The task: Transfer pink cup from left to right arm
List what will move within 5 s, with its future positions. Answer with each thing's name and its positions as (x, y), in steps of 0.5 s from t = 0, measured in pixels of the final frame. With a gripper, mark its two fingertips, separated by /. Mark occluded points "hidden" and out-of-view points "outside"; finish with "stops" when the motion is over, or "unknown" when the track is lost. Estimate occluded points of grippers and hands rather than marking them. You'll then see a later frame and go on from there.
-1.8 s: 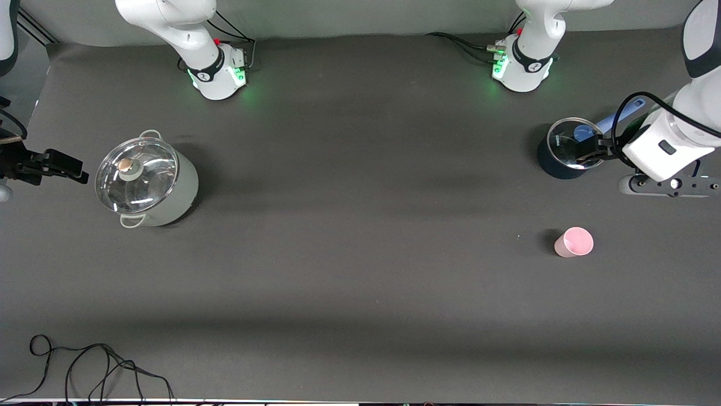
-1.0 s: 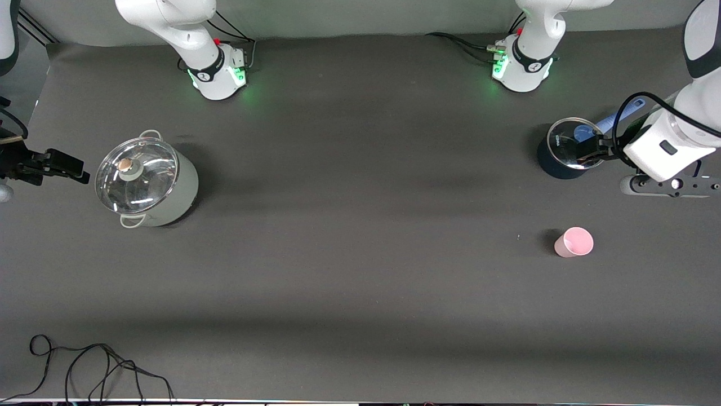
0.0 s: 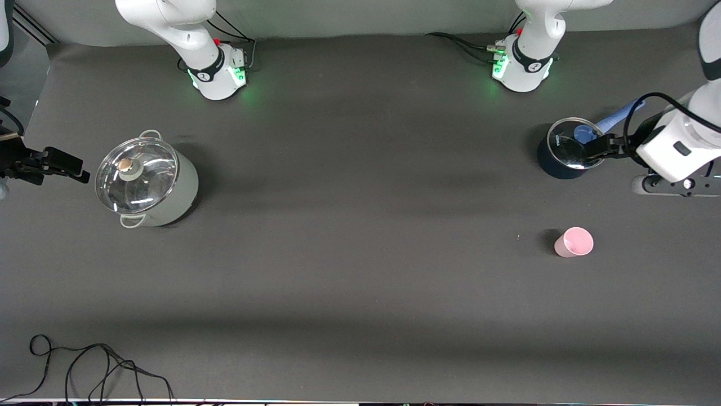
pink cup: (573, 242) (573, 242) (573, 242) (573, 242) (573, 242) (573, 242) (573, 242) (572, 243) (571, 245) (564, 248) (520, 261)
robot's left gripper: (589, 158)/(636, 159) (622, 150)/(666, 167) (679, 148)/(710, 181) (697, 181)/(710, 218) (659, 203)/(668, 237) (627, 212)/(637, 243) (608, 219)/(619, 248) (579, 228)/(588, 258) (564, 233)/(572, 262) (556, 237)/(562, 260) (534, 238)/(537, 260)

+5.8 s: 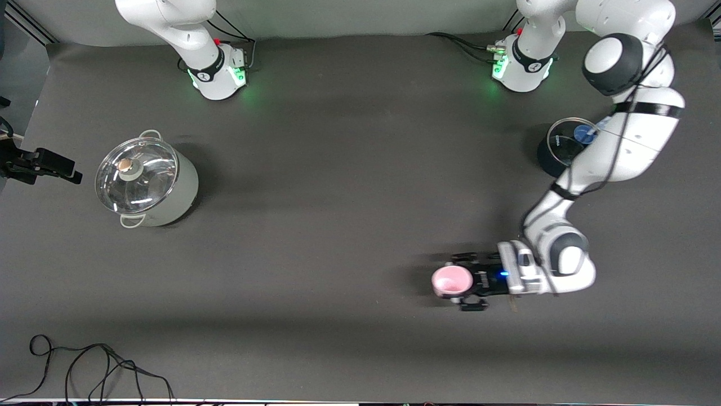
pink cup: (452, 282) (380, 270) (313, 254) (276, 230) (265, 218) (256, 210) stops
robot's left gripper: (432, 273)/(436, 297) (355, 265)/(361, 290) (298, 247)/(305, 273) (254, 218)/(263, 244) (241, 205)/(252, 230) stops
robot's right gripper: (36, 180)/(79, 180) (36, 180)/(78, 180) (35, 179)/(77, 179) (45, 178)/(87, 178) (102, 168)/(145, 168) (137, 168)/(179, 170) (176, 189)/(214, 193) (172, 187)/(200, 208) (219, 187)/(248, 210) (225, 185)/(253, 207) (233, 192)/(249, 204)

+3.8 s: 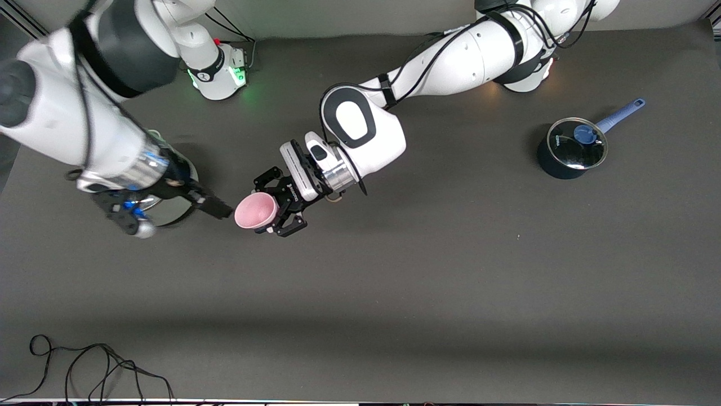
pink cup: (256, 211) (255, 210) (255, 209) (254, 210) (250, 214) (210, 222) (141, 232) (72, 241) (71, 256) (134, 286) (151, 289)
robot's left gripper: (243, 209)/(254, 233) (243, 209)/(254, 233) (243, 209)/(254, 234) (240, 205)/(251, 230) (243, 208)/(255, 236) (263, 229)/(280, 264) (328, 260)/(338, 296) (421, 266)/(420, 299) (505, 229)/(494, 262) (582, 186)/(586, 226) (624, 161)/(661, 193)
robot's right gripper: (202, 190)/(230, 212) (226, 185)/(255, 207) (229, 189)/(252, 206) (242, 198)/(243, 199) (241, 201)/(242, 202) (215, 216)/(216, 217) (126, 243)/(127, 243) (37, 244)/(38, 244) (43, 253)/(44, 253) (120, 291)/(121, 291) (134, 293)/(135, 293)

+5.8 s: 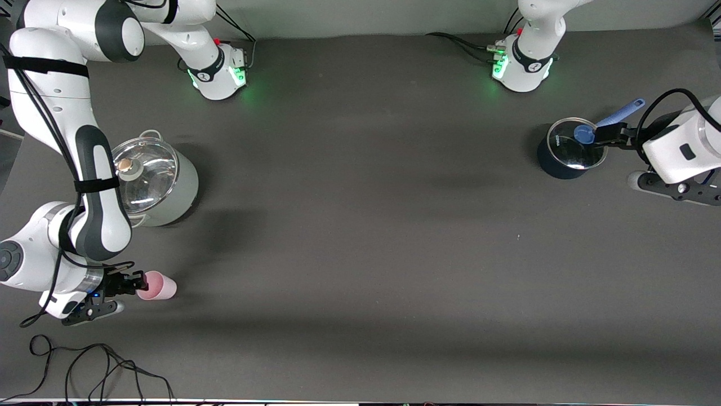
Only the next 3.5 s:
robot's left gripper: (598, 143)/(644, 153) (598, 140)/(644, 150) (599, 142)/(648, 147) (604, 151)/(653, 156) (612, 176)/(664, 179) (607, 179)/(658, 182) (600, 176)/(649, 180) (598, 175)/(647, 179)
robot's right gripper: (134, 290)/(145, 287) (99, 279)/(130, 267) (49, 256)/(85, 244) (14, 209)/(58, 204) (15, 183)/(55, 183) (46, 176)/(84, 179) (41, 170)/(82, 170) (39, 166)/(81, 164)

